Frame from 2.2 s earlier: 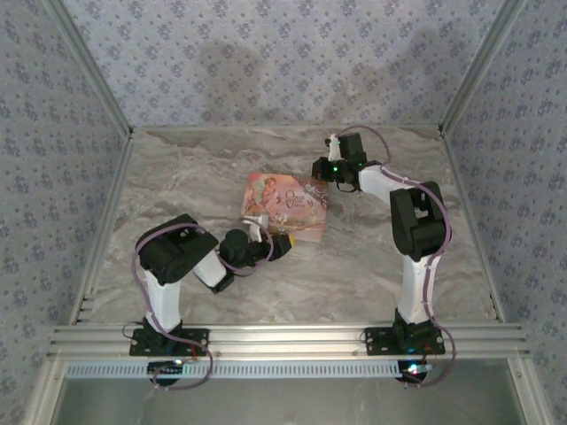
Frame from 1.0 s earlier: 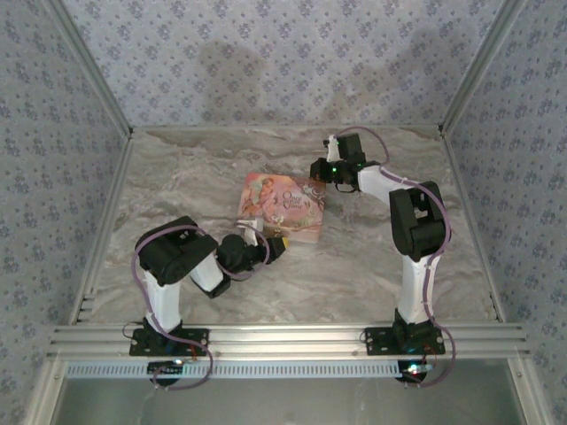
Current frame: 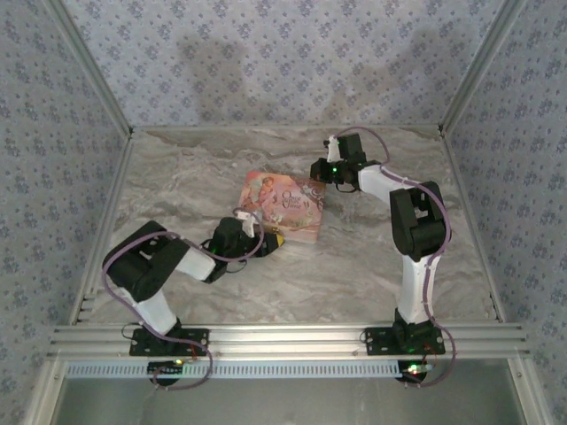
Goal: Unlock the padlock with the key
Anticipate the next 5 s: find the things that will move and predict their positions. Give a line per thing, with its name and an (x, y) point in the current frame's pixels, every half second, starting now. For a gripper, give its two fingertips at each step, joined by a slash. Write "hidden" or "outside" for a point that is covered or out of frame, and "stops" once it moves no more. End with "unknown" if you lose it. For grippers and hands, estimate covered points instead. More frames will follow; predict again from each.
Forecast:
pink illustrated box: (281, 206) (287, 204) (293, 201) (299, 198) (302, 196) (304, 194) (306, 191) stops
robot's left gripper: (280, 240)/(281, 239) (277, 246)/(278, 246) (283, 244)/(284, 244) (305, 231)/(305, 231) (312, 223)/(313, 223) (313, 222)/(314, 222) stops
robot's right gripper: (310, 172)/(311, 173) (318, 171)/(319, 171) (334, 192)/(334, 192) (345, 215)/(345, 216) (347, 234)/(348, 235) (344, 235)/(345, 235) (330, 233)/(330, 234) (324, 226)/(324, 226) (323, 229)/(324, 229) stops

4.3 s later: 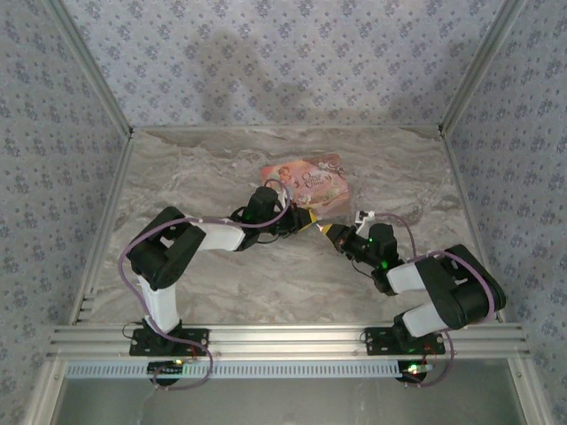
pink illustrated box: (306, 189) (305, 189) (304, 188) (304, 187) (303, 185) (301, 184) (298, 182) (296, 179) (295, 181) (298, 187) (302, 195)
small blue padlock: (314, 221) (314, 220) (314, 220) (314, 219) (313, 217) (313, 216) (310, 213) (308, 210) (307, 212) (307, 217) (307, 223)
small silver key: (320, 227) (320, 226) (320, 226) (320, 226) (319, 224) (319, 222) (316, 219) (313, 216) (312, 217) (312, 223) (312, 230)
robot's left gripper: (313, 220)/(314, 220) (313, 219)/(314, 219) (314, 219)/(314, 218) (313, 217)/(314, 217) (312, 215)/(312, 215) (311, 214)/(312, 214) (309, 208)/(309, 207) (308, 208)/(308, 208) (306, 210)/(307, 210) (307, 221)/(308, 220) (305, 229)/(306, 228)
robot's right gripper: (324, 229)/(324, 229) (324, 231)/(324, 231) (324, 228)/(324, 229) (322, 226)/(322, 226) (320, 224)/(320, 224) (320, 222)/(320, 222) (314, 212)/(314, 212) (312, 212)/(313, 212) (311, 214)/(311, 215) (311, 225)/(313, 229) (325, 240)/(330, 244)

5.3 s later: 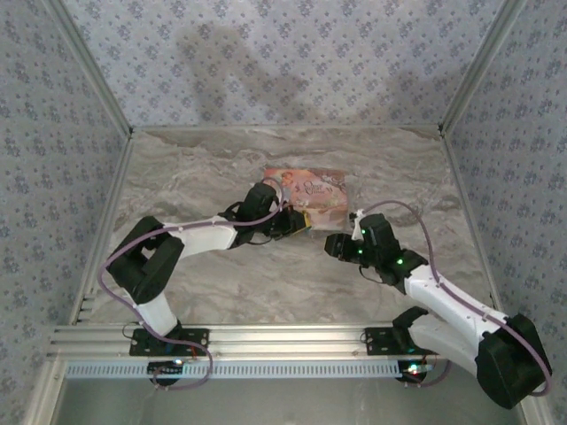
robot's right gripper: (325, 243)/(334, 245) (320, 242)/(333, 240) (307, 235)/(319, 230) (307, 234)/(318, 229) (306, 234)/(315, 230) (308, 233)/(310, 232) (308, 235)/(315, 232) (314, 232)/(324, 228) (308, 235)/(318, 232) (305, 233)/(313, 230) (309, 234)/(309, 234)

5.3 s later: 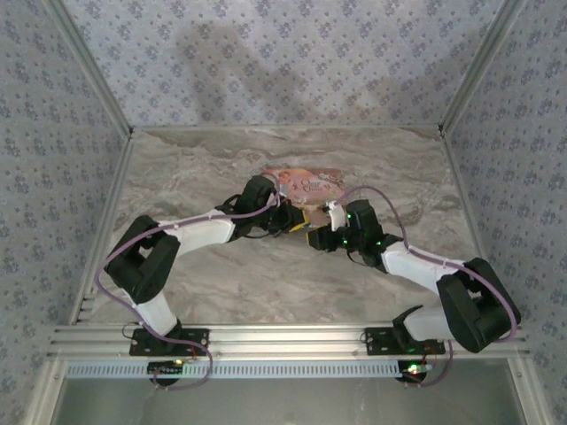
small blue padlock: (307, 225) (307, 225) (306, 224) (305, 224) (305, 225) (305, 225) (304, 223) (304, 225) (302, 227) (299, 231) (297, 234)
robot's left gripper: (305, 222)/(306, 221) (306, 222)/(306, 221) (305, 221)/(306, 221) (304, 222)/(305, 221) (304, 223)/(305, 222) (304, 223)/(305, 222) (303, 221)/(304, 220) (305, 222)/(306, 222) (302, 225)/(306, 222) (293, 234)/(300, 228) (294, 239)/(302, 234)
robot's right gripper: (306, 235)/(313, 232) (306, 233)/(314, 230) (308, 231)/(309, 230) (307, 232)/(308, 231) (305, 231)/(314, 227) (306, 235)/(312, 232) (307, 231)/(307, 231) (304, 232)/(308, 229) (304, 232)/(305, 232) (301, 245)/(302, 244) (299, 246)/(300, 246)

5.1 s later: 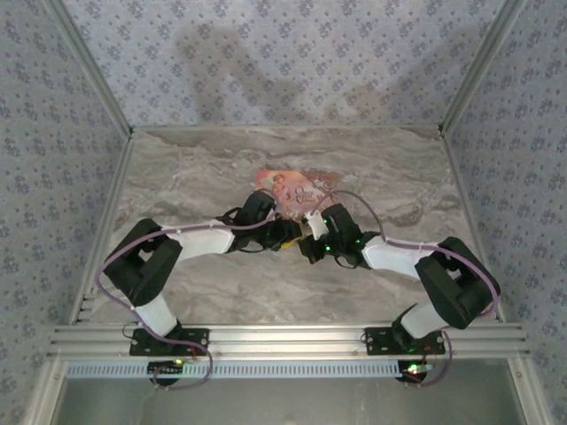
robot's left gripper: (294, 241)/(302, 236) (285, 244)/(294, 238) (269, 233)/(278, 227) (245, 219)/(257, 212) (248, 204)/(259, 198) stops
robot's right gripper: (299, 246)/(300, 246) (297, 248)/(302, 245) (299, 239)/(307, 234) (302, 247)/(311, 242) (297, 246)/(308, 241) (293, 244)/(304, 239) (298, 242)/(302, 240) (298, 244)/(302, 242) (294, 244)/(304, 239) (292, 247)/(302, 242) (297, 240)/(297, 240)

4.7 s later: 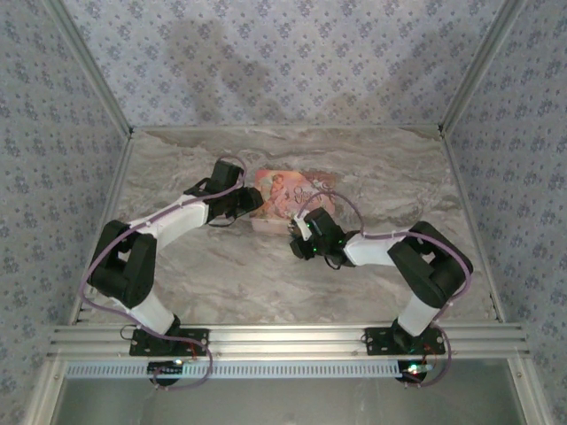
small blue padlock: (294, 236) (294, 233) hidden hidden hidden hidden hidden hidden hidden hidden (358, 222)
robot's left gripper: (249, 206)/(259, 201) (249, 206)/(259, 201) (249, 207)/(259, 202) (249, 207)/(259, 202) (249, 207)/(258, 201) (243, 204)/(254, 198) (232, 222)/(243, 215) (222, 234)/(234, 227) stops
robot's right gripper: (294, 245)/(300, 241) (297, 241)/(297, 240) (301, 241)/(301, 240) (297, 238)/(297, 237) (287, 235)/(287, 234) (286, 242)/(287, 242) (304, 241)/(304, 241) (352, 229)/(353, 228) (373, 229)/(374, 229) (359, 225)/(360, 225) (357, 224)/(364, 228)

